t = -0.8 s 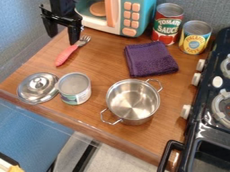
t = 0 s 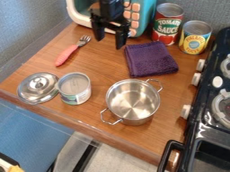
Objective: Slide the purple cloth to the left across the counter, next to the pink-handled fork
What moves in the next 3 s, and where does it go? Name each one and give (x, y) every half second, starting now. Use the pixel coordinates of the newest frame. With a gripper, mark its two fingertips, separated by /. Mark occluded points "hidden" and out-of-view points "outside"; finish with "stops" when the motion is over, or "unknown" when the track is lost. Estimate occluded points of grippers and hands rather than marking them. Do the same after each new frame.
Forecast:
purple cloth: (151, 59) (150, 59) (150, 59) (150, 60) (128, 58) (106, 57) (106, 57)
black robot gripper: (100, 40)/(119, 48) (111, 46)/(131, 55) (122, 51)/(142, 61) (133, 57)/(153, 67) (114, 57)/(133, 66) (93, 55)/(111, 63) (92, 54)/(111, 62)

